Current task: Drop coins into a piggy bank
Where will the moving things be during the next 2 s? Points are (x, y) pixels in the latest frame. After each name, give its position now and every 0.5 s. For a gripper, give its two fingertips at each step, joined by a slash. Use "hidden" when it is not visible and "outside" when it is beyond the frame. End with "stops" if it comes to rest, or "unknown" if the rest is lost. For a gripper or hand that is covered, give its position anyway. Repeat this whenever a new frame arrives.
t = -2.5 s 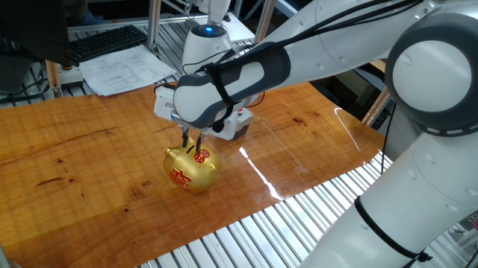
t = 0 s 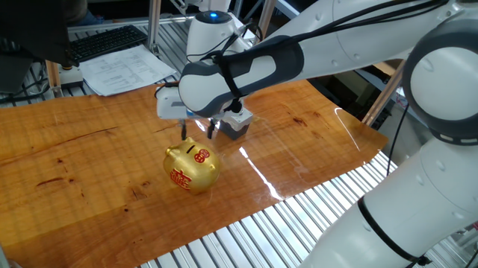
gripper: (210, 144)/(178, 141) (210, 144)/(178, 141) (205, 140)/(186, 138) (201, 123)/(201, 123) (208, 106)/(208, 106)

